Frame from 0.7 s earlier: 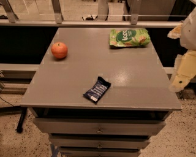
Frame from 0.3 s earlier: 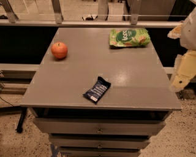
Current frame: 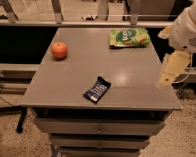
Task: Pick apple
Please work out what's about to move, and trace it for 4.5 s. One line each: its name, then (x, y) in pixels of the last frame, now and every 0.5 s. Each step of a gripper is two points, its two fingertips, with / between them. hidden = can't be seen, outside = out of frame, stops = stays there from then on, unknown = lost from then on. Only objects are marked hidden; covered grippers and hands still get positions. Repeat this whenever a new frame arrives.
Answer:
robot gripper: (160, 86)/(159, 36) (121, 77)/(127, 33) (97, 71)/(107, 32) (81, 66)/(93, 31) (64, 62)/(79, 32) (51, 60)/(68, 33) (48, 59)/(65, 35) (50, 61)/(66, 39) (53, 58)/(66, 42) (56, 56)/(66, 43)

